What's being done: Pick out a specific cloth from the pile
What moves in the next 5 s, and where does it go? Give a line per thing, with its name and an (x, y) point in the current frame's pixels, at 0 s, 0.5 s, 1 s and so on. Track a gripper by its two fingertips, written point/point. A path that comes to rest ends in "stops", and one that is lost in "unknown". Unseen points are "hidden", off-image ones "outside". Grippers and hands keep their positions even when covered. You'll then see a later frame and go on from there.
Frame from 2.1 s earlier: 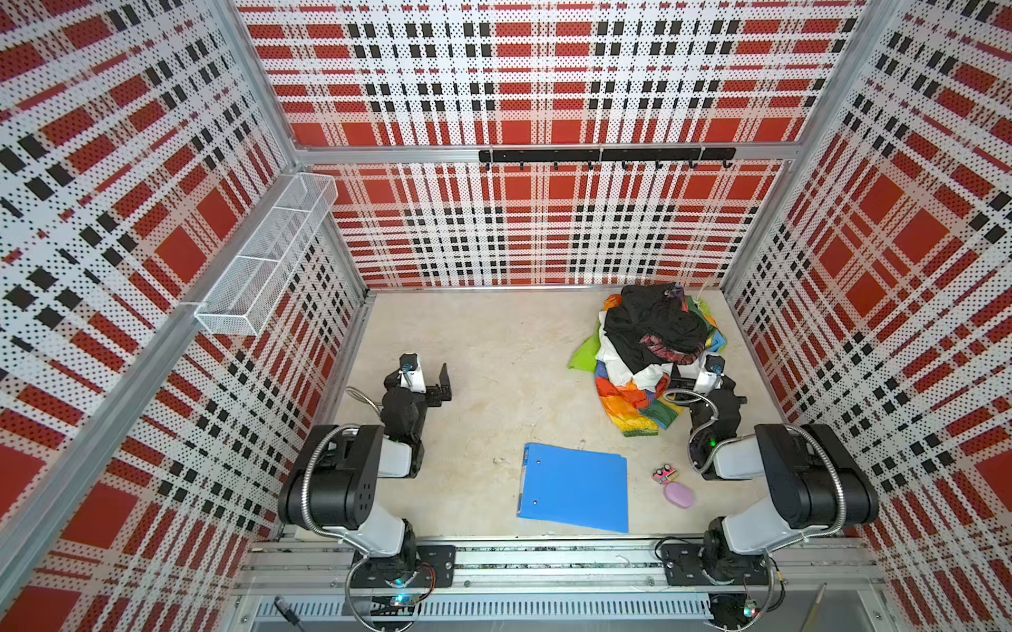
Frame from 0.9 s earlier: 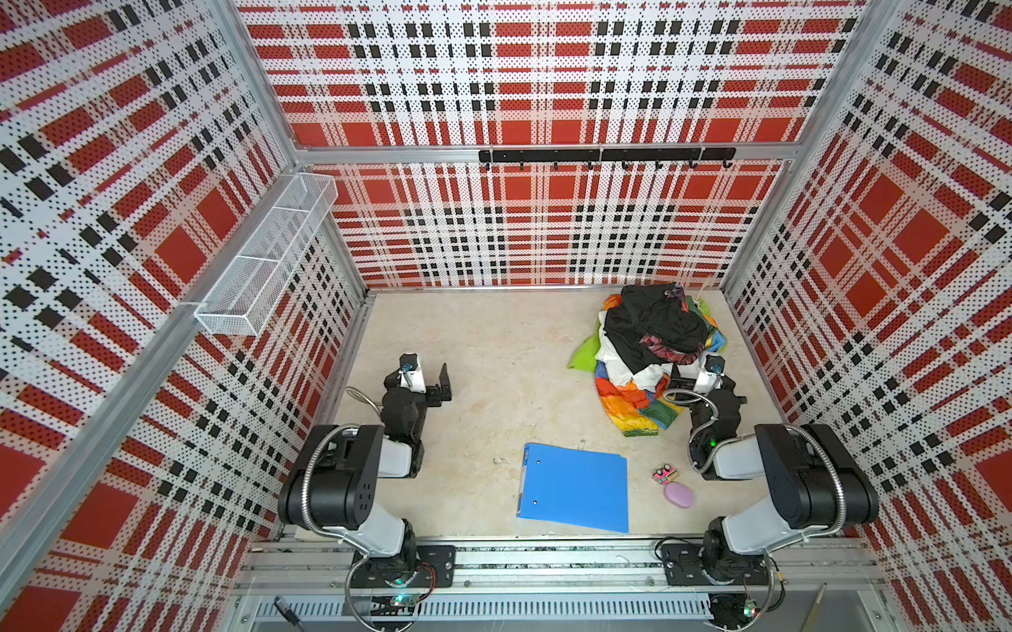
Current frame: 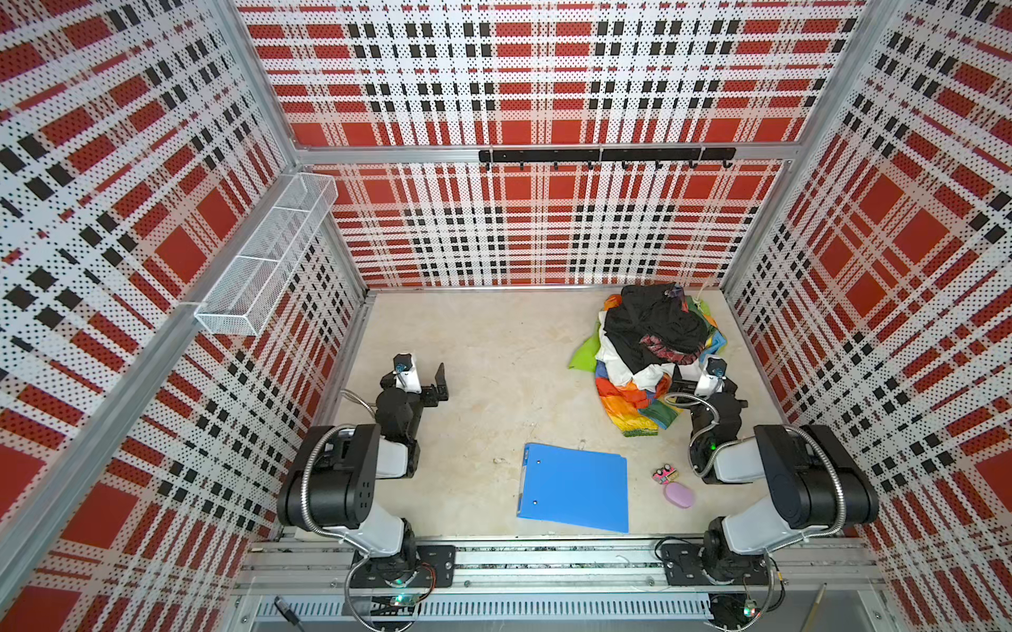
robot's left gripper: (404, 366)/(441, 365) (397, 353)/(437, 349) (451, 297)/(492, 300) (507, 318)/(539, 336) (525, 340)/(555, 362) stops
robot's right gripper: (676, 367)/(716, 372) (696, 352)/(739, 362) (703, 320)/(745, 334) (682, 327)/(720, 342) (663, 328)/(697, 342) (676, 308)/(679, 309) (661, 301)/(664, 302) (658, 306)/(675, 314) (667, 334)/(691, 344) (655, 397)/(682, 409) (652, 397)/(681, 412)

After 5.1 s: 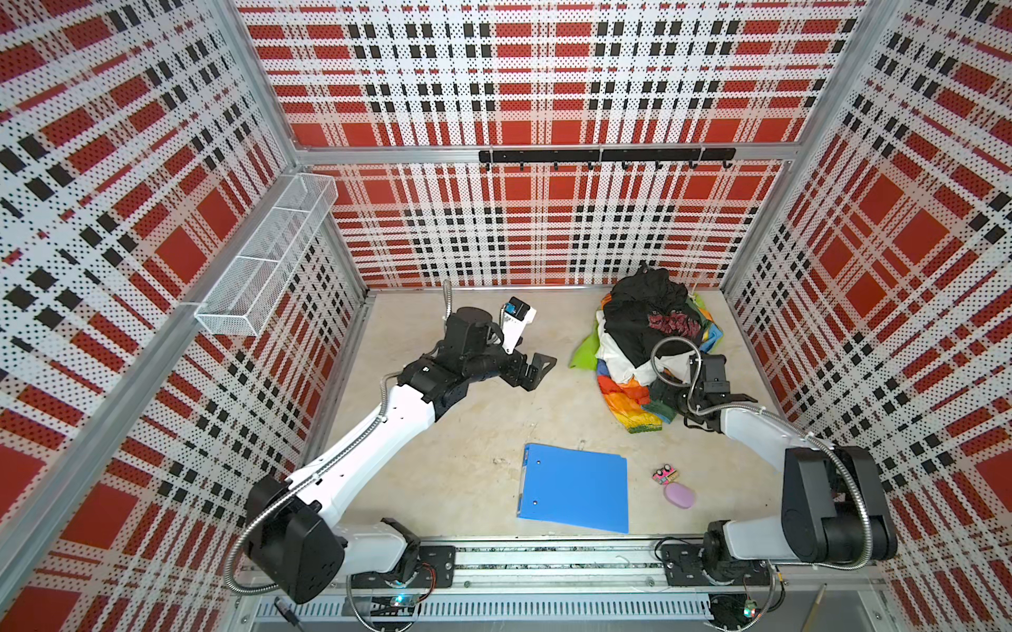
rainbow striped cloth: (648, 374) (649, 374) (651, 371) (652, 372) (657, 374) (662, 385) (667, 398) stops
black cloth with red print: (650, 316) (650, 313) (651, 294) (649, 272) (635, 284) (633, 294) stops
white cloth: (647, 355) (645, 353) (646, 342) (645, 330) (637, 334) (639, 344) (644, 355) (650, 352) stops
lime green cloth: (629, 338) (630, 337) (631, 336) (633, 337) (635, 339) (639, 346) (644, 354) stops
robot's right gripper: (650, 384)/(682, 400) (641, 348)/(667, 366) (670, 331)/(673, 333) (664, 273)/(667, 274) (640, 314)/(642, 315) (652, 344)/(658, 347) (633, 329)/(661, 341) (686, 365)/(718, 388) (676, 401)/(703, 422) (690, 404)/(691, 405) (700, 359)/(700, 360)

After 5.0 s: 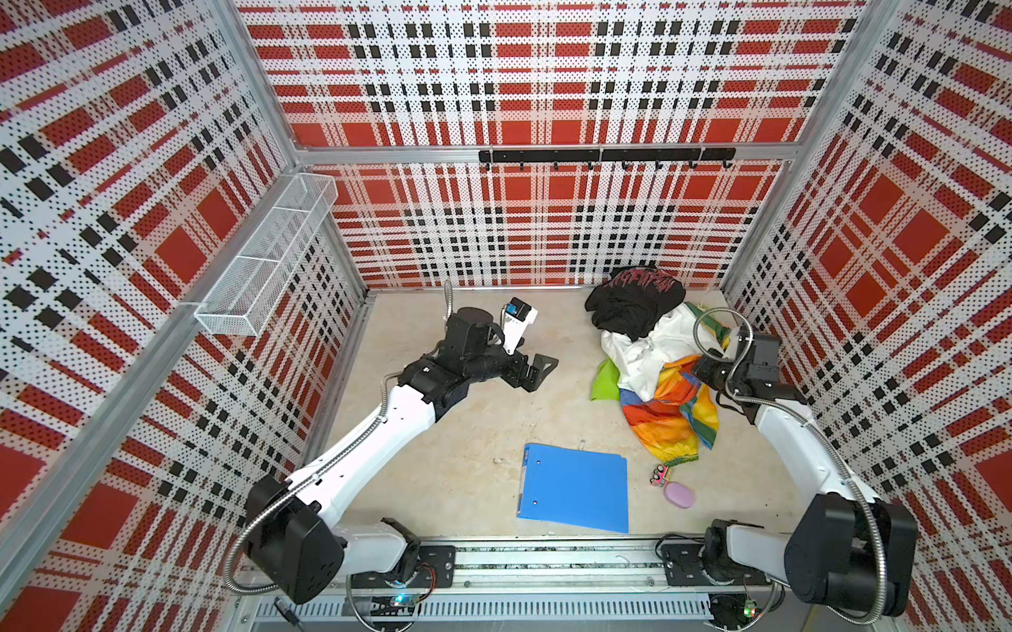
rainbow striped cloth: (672, 398) (684, 392) (695, 380) (703, 359) (712, 316) (720, 272) (725, 234) (701, 239) (651, 252) (639, 247) (629, 256)
white cloth: (653, 346) (655, 338) (645, 334) (615, 336) (612, 339) stops
lime green cloth: (647, 355) (657, 360) (664, 361) (670, 360) (673, 359) stops
robot's left gripper: (526, 341)/(556, 363) (526, 341)/(557, 363) (526, 341)/(557, 363) (526, 341)/(557, 363) (527, 341)/(557, 363) (528, 342)/(558, 363) (528, 339)/(557, 359) (536, 338)/(561, 362) (571, 331)/(598, 363) (571, 298)/(610, 320) (603, 295)/(608, 299)
robot's right gripper: (699, 362)/(699, 362) (709, 325)/(709, 326) (715, 289)/(715, 289) (742, 251)/(743, 251) (789, 181)/(790, 181) (804, 116)/(804, 117) (838, 28)/(838, 29) (800, 17)/(800, 17) (709, 40)/(709, 40) (688, 52)/(688, 52) (675, 70)/(675, 70)

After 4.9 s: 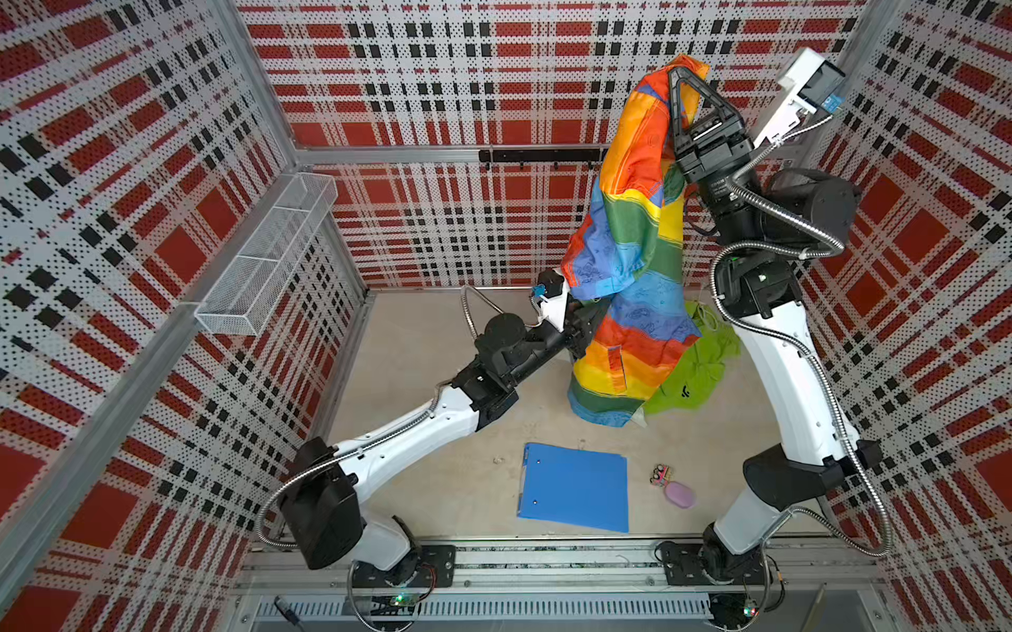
rainbow striped cloth: (632, 253) (609, 275) (563, 285) (485, 280) (455, 298) (453, 317) (495, 337) (504, 367) (506, 379) stops
robot's left gripper: (599, 293)/(609, 300) (590, 293)/(591, 293) (508, 223)/(508, 223) (454, 212)/(454, 212) (414, 217)/(415, 218) (449, 224)/(449, 224) (461, 285)/(461, 285) (475, 337)/(479, 337) (491, 372)/(501, 372) (474, 381)/(499, 381) (488, 363)/(515, 361)
robot's right gripper: (676, 68)/(676, 68) (678, 84)/(679, 84) (614, 108)/(614, 108) (503, 164)/(503, 164) (479, 176)/(479, 176) (495, 209)/(495, 209) (492, 254)/(492, 254) (493, 309)/(493, 309) (513, 341)/(514, 341) (513, 361)/(519, 363) (522, 330)/(541, 335)

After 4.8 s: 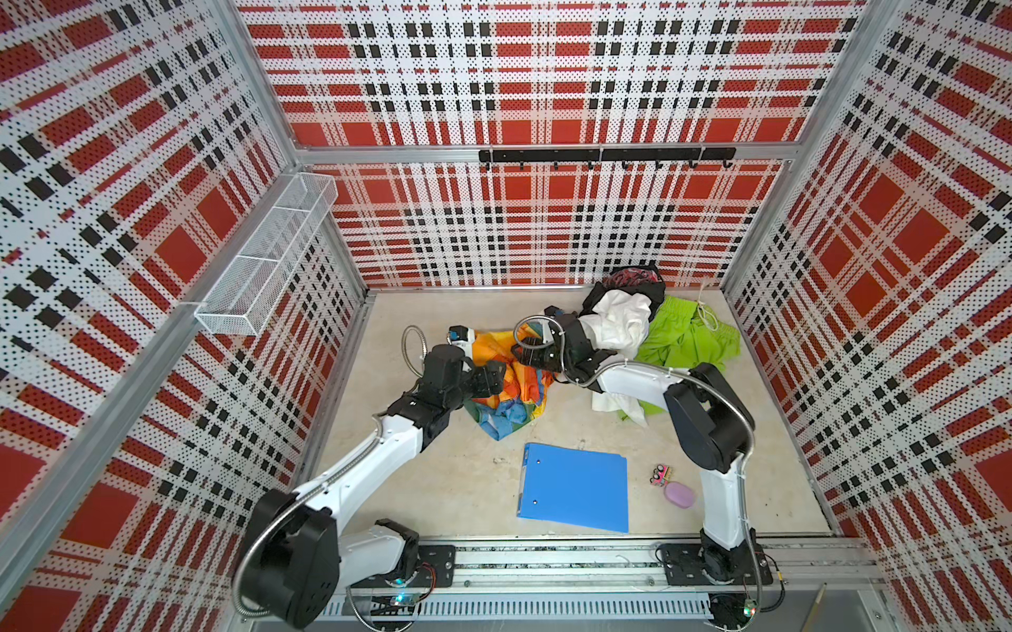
rainbow striped cloth: (508, 382) (514, 379) (496, 375) (479, 367) (470, 357) stops
robot's left gripper: (477, 367)/(506, 365) (512, 350)/(539, 350) (506, 362)/(532, 361) (477, 352)/(502, 347) (468, 342)/(493, 335) (466, 338)/(495, 329) (466, 337)/(495, 327) (453, 316)/(486, 305) (435, 339)/(471, 331) (403, 377)/(442, 367) (400, 378)/(440, 373)
robot's right gripper: (512, 346)/(527, 350) (557, 334)/(578, 340) (579, 340)/(604, 344) (579, 349)/(607, 351) (589, 361)/(617, 363) (578, 367)/(608, 364) (576, 367)/(605, 362) (579, 369)/(609, 363) (597, 364)/(632, 359) (630, 363)/(671, 364) (676, 364)/(717, 376)

